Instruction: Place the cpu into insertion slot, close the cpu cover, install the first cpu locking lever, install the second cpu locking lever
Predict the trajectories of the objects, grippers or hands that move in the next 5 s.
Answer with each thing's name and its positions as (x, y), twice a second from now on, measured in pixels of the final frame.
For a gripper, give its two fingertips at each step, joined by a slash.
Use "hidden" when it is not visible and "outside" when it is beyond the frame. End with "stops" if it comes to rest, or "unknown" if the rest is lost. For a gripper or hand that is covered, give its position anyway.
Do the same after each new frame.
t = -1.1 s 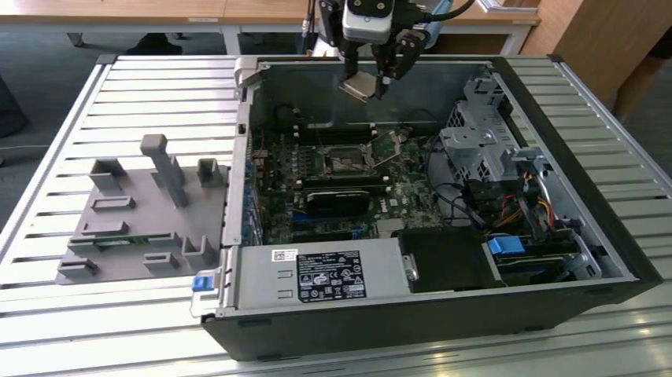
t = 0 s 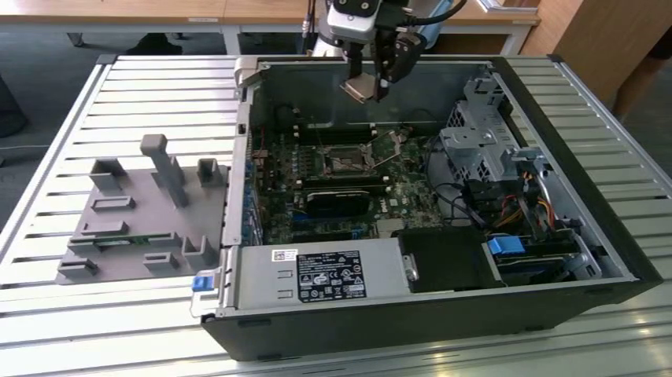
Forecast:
silver cpu chip: (361, 88) (362, 89) (362, 89) (363, 90) (363, 91) (363, 92) (363, 94) (364, 96) (364, 98) (364, 103) (363, 108)
gripper: (381, 119)/(357, 102) (381, 120)/(359, 102) (381, 121)/(360, 103) (380, 123)/(362, 103) (380, 124)/(364, 103) (379, 126)/(365, 104) (378, 127)/(367, 105) (377, 130)/(369, 108) (376, 134)/(368, 112) (375, 138)/(367, 116) (374, 143)/(367, 120)

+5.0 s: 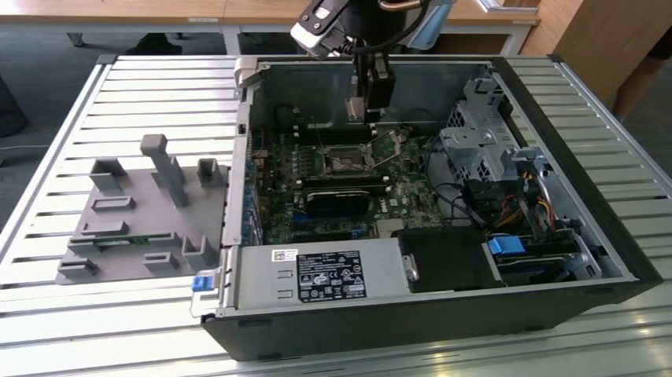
silver cpu chip: (363, 108) (362, 112) (361, 117) (361, 121) (360, 125) (359, 126) (357, 128) (356, 129) (355, 133) stops
gripper: (374, 143)/(367, 120) (375, 147)/(367, 125) (374, 151)/(367, 129) (374, 154)/(367, 132) (373, 157)/(366, 135) (372, 160)/(366, 139) (370, 159)/(364, 138) (369, 160)/(363, 140) (368, 164)/(362, 143) (368, 167)/(362, 147) (367, 170)/(361, 149)

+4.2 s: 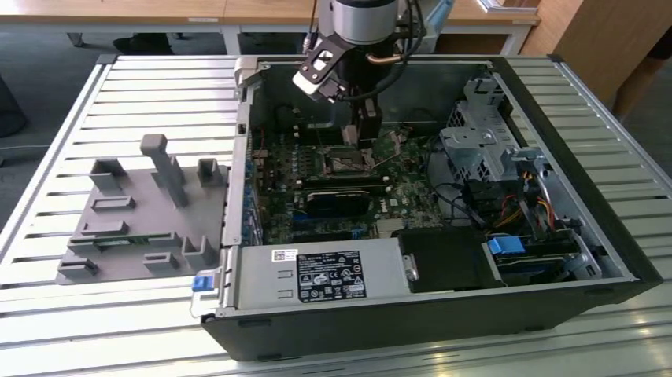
silver cpu chip: (355, 134) (354, 136) (354, 137) (353, 139) (352, 141) (352, 143) (351, 146) (350, 149) stops
gripper: (368, 165)/(362, 145) (367, 169)/(361, 148) (367, 170)/(361, 150) (366, 171)/(360, 151) (365, 173)/(359, 153) (363, 175)/(358, 155) (362, 176)/(357, 157) (361, 179)/(356, 159) stops

